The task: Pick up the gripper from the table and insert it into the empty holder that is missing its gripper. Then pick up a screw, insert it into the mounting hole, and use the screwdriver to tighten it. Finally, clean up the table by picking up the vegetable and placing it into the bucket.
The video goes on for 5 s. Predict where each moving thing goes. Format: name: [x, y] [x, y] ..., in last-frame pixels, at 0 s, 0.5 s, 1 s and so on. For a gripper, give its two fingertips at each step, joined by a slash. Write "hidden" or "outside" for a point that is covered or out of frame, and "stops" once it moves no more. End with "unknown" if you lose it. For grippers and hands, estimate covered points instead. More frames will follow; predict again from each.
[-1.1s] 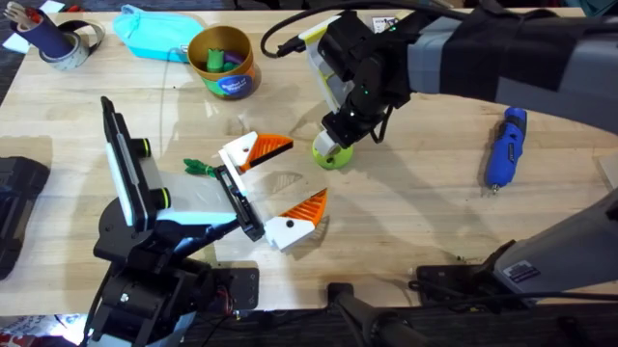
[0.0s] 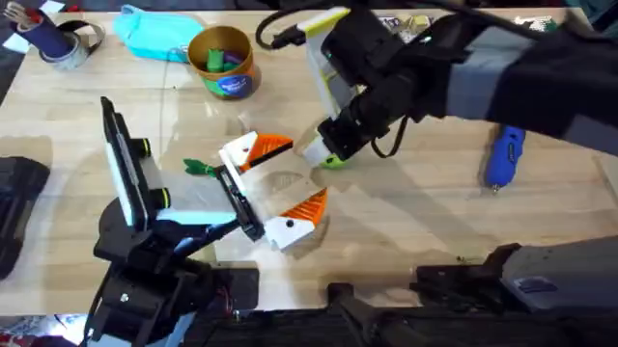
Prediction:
small black screw: [330, 160] hidden hidden hidden hidden hidden [295, 97] hidden hidden hidden hidden
robot's right gripper: [316, 156]/[333, 144] [317, 164]/[334, 153] [323, 164]/[330, 160] [328, 165]/[333, 161] [329, 160]/[329, 160] [334, 149]/[334, 149] [297, 91]/[297, 91] [249, 112]/[249, 112] [247, 132]/[247, 132] [248, 139]/[248, 139] [250, 147]/[250, 147]

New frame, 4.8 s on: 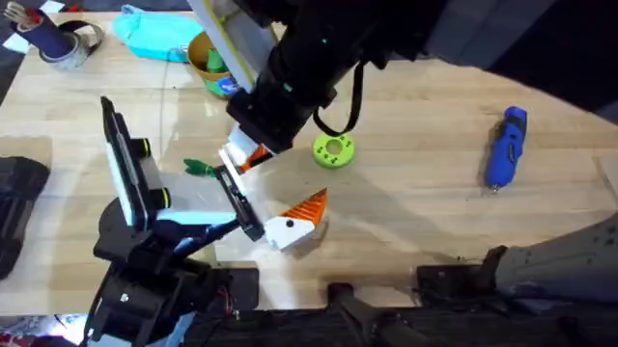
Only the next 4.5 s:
robot's right gripper: [250, 143]/[250, 143] [250, 148]/[250, 148] [246, 144]/[246, 144] [241, 137]/[241, 137] [240, 139]/[240, 139] [239, 141]/[239, 141] [234, 153]/[248, 137] [230, 152]/[270, 112] [251, 120]/[292, 88] [257, 114]/[298, 84]

